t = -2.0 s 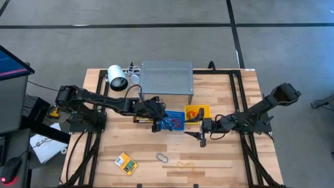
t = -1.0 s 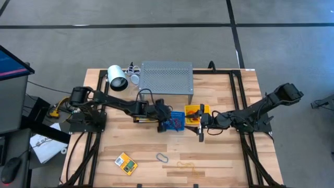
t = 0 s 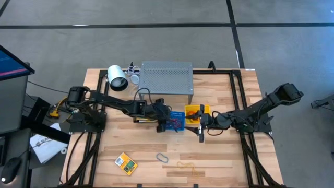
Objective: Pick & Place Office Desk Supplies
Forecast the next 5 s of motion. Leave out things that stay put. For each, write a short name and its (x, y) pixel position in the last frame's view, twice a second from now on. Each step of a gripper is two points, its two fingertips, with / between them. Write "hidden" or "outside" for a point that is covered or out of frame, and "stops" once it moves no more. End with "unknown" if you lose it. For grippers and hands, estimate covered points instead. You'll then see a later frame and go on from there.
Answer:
robot's left gripper: (171, 114)/(171, 119) (161, 110)/(162, 116) (148, 125)/(145, 131) (146, 137)/(142, 143) (146, 137)/(142, 143) (148, 136)/(143, 142) (152, 139)/(148, 145) stops
robot's right gripper: (184, 127)/(184, 118) (184, 127)/(185, 118) (185, 134)/(185, 124) (185, 141)/(183, 133) (183, 162)/(182, 153) (184, 167)/(184, 157) (191, 173)/(190, 163) (190, 168)/(190, 159) (190, 167)/(190, 158) (190, 166)/(191, 162) (190, 164)/(190, 164)

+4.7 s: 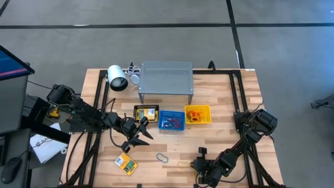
yellow rubber band: (186, 166) (186, 166) (184, 162) (180, 150) (176, 138) (173, 131) (170, 123) stops
robot's left gripper: (153, 140)/(149, 145) (153, 140)/(149, 145) (153, 140)/(149, 145) (153, 140)/(150, 145) (153, 138)/(150, 143) (147, 136)/(144, 141) (148, 131)/(145, 136) stops
robot's right gripper: (191, 165)/(191, 163) (189, 163)/(189, 163) (186, 160)/(186, 160) (183, 147)/(183, 147) (176, 134)/(176, 134) (171, 124)/(171, 124) (172, 118)/(172, 118) (170, 121)/(170, 121) (171, 121)/(171, 121) (171, 123)/(171, 120) (168, 121)/(168, 114)

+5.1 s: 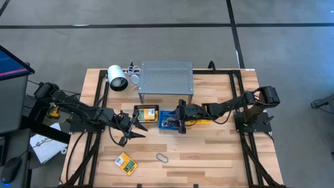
robot's left gripper: (148, 132)/(146, 137) (150, 133)/(147, 138) (146, 132)/(143, 137) (149, 148)/(146, 152) (157, 154)/(154, 159) (162, 156)/(160, 160) (163, 154)/(161, 159) (162, 152)/(161, 157) (162, 153)/(160, 157) stops
robot's right gripper: (168, 121)/(169, 114) (170, 130)/(169, 122) (186, 139)/(183, 132) (185, 147)/(183, 140) (179, 152)/(177, 144) stops

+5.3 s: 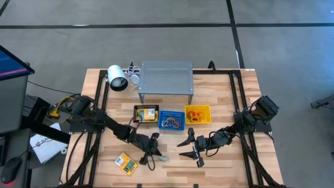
light blue rubber band: (163, 158) (164, 150) (164, 143) (165, 139) (165, 136) (166, 134) (167, 134) (168, 133) (174, 125) (185, 115) (183, 116)
robot's left gripper: (161, 156)/(161, 156) (162, 147)/(162, 147) (163, 139)/(163, 139) (164, 135)/(164, 135) (165, 132)/(165, 132) (166, 130)/(166, 130) (166, 131)/(166, 132) (166, 128)/(165, 135) (153, 118)/(152, 127) (146, 122)/(144, 130) (142, 120)/(139, 129)
robot's right gripper: (179, 154)/(177, 147) (177, 151)/(175, 145) (171, 147)/(170, 141) (169, 143)/(170, 137) (168, 143)/(169, 137) (168, 142)/(168, 138) (168, 139)/(168, 138) (167, 139)/(167, 139) (172, 129)/(172, 129) (186, 114)/(186, 114) (185, 119)/(185, 119)

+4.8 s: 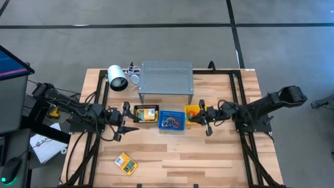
light blue rubber band: (187, 118) (177, 116) (171, 120) (168, 121) stops
robot's left gripper: (142, 120)/(140, 128) (142, 121)/(140, 129) (142, 121)/(140, 129) (142, 121)/(140, 129) (142, 122)/(140, 129) (142, 122)/(140, 129) (142, 122)/(140, 129) (142, 122)/(140, 129) (142, 122)/(140, 129) (142, 121)/(140, 129) (136, 126)/(133, 133)
robot's right gripper: (188, 119)/(188, 119) (177, 117)/(177, 117) (171, 121)/(171, 121) (168, 122)/(168, 122) (168, 123)/(168, 122) (169, 126)/(169, 120) (169, 128)/(170, 121) (173, 125)/(174, 118) (173, 127)/(174, 120) (163, 128)/(162, 119) (182, 129)/(179, 120)

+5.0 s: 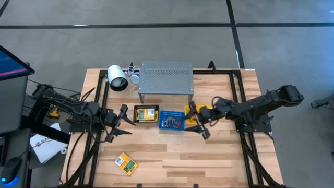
yellow box with barcode: (126, 163) (126, 163) (126, 163) (126, 163) (126, 163) (126, 163) (127, 163) (135, 154) (140, 148) stops
robot's left gripper: (136, 126)/(133, 133) (134, 134)/(131, 140) (133, 142)/(128, 148) (126, 146)/(122, 152) (123, 154)/(120, 160) (124, 164)/(121, 170) (126, 162)/(123, 167) (135, 152)/(134, 157) (142, 142)/(142, 146) (138, 152)/(137, 157) (137, 149)/(136, 153)
robot's right gripper: (182, 129)/(179, 120) (187, 143)/(181, 135) (175, 145)/(170, 137) (175, 147)/(170, 139) (174, 148)/(169, 140) (174, 149)/(169, 141) (176, 154)/(171, 146) (177, 157)/(172, 149) stops

